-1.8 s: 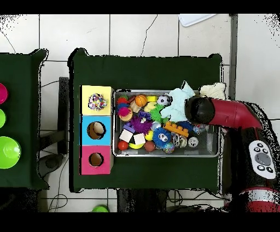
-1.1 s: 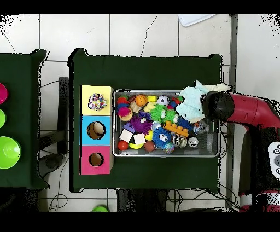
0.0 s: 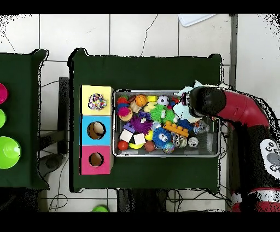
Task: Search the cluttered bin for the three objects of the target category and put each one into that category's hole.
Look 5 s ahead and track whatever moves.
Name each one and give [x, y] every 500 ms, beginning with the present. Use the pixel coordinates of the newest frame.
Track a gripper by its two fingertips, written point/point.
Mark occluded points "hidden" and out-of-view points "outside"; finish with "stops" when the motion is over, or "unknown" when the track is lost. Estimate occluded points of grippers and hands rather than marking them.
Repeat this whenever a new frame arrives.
blue spiky ball: [162, 137] [162, 137] [162, 137] [162, 137] [162, 137] [162, 137] [161, 137] [161, 138] [160, 138] [158, 138] [154, 138]
gripper: [188, 97]/[197, 97] [172, 100]/[181, 99] [159, 107]/[168, 106] [156, 121]/[165, 120] [163, 132]/[171, 132] [163, 138]/[171, 137] [161, 138]/[169, 138] [166, 135]/[166, 135] [165, 134]/[165, 134] [161, 134]/[161, 134] [153, 134]/[153, 134]

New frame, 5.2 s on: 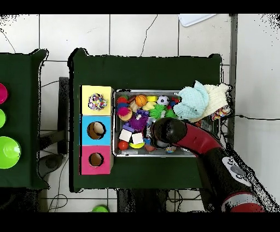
blue spiky ball: [152, 138] [146, 137] [143, 136] [141, 136] [138, 137] [139, 138] [142, 139] stops
gripper: [150, 133]/[150, 133] [145, 130]/[145, 130] [143, 129]/[143, 129] [139, 129]/[139, 129] [136, 132]/[136, 132] [136, 132]/[136, 132] [144, 128]/[146, 128] [147, 120]/[156, 120] [157, 112]/[166, 111] [171, 100]/[180, 99] [182, 94]/[191, 93]

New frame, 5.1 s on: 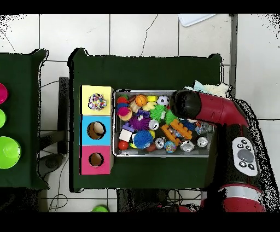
gripper: [183, 94]/[192, 94] [182, 98]/[191, 98] [181, 98]/[189, 97] [179, 98]/[188, 98] [175, 97]/[183, 97] [165, 95]/[174, 95] [159, 95]/[167, 94] [164, 101]/[173, 100] [171, 111]/[180, 110] [183, 117]/[192, 117] [200, 116]/[209, 116]

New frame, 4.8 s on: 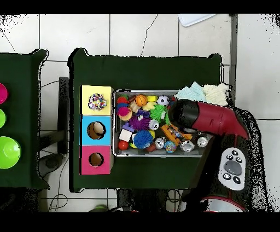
light blue cloth: [189, 102] [189, 102] [189, 102] [189, 102] [189, 102] [188, 102] [187, 102] [184, 102] [180, 102] [171, 101] [165, 101]
cream cloth: [214, 99] [214, 99] [214, 99] [214, 99] [214, 99] [213, 99] [211, 98] [207, 98] [201, 98] [191, 99] [184, 99]
gripper: [189, 118]/[198, 117] [206, 115]/[216, 115] [216, 108]/[225, 108] [215, 105]/[224, 105] [211, 105]/[220, 105] [207, 105]/[216, 105] [209, 98]/[209, 98] [209, 98]/[209, 98] [201, 97]/[201, 97] [186, 98]/[186, 98] [179, 97]/[179, 97]

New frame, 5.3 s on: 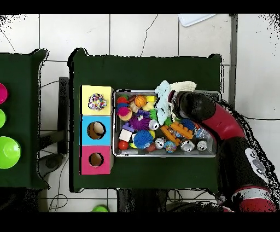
light blue cloth: [163, 101] [154, 104] [151, 103] [150, 100] [152, 98] stops
cream cloth: [181, 98] [173, 99] [167, 101] [164, 104] stops
gripper: [176, 96]/[176, 96] [168, 96]/[168, 96] [159, 99]/[159, 99] [156, 105]/[156, 105] [150, 108]/[158, 111] [152, 107]/[159, 110] [150, 113]/[159, 116] [153, 116]/[162, 119] [165, 119]/[173, 122] [175, 117]/[184, 119] [178, 113]/[187, 116]

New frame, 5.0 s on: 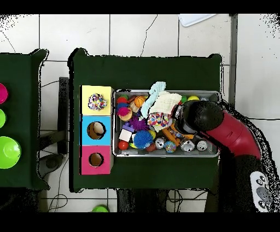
multicolored dotted cloth: [159, 120] [159, 120] [159, 120] [159, 120] [159, 120] [159, 120] [159, 120] [158, 120] [155, 119] [153, 119] [152, 119]
gripper: [178, 112]/[187, 116] [182, 110]/[190, 113] [179, 107]/[187, 111] [172, 108]/[180, 112] [170, 109]/[178, 113] [170, 109]/[178, 113] [171, 106]/[179, 110] [166, 109]/[174, 113] [161, 112]/[169, 115] [156, 112]/[164, 115] [159, 115]/[167, 118]

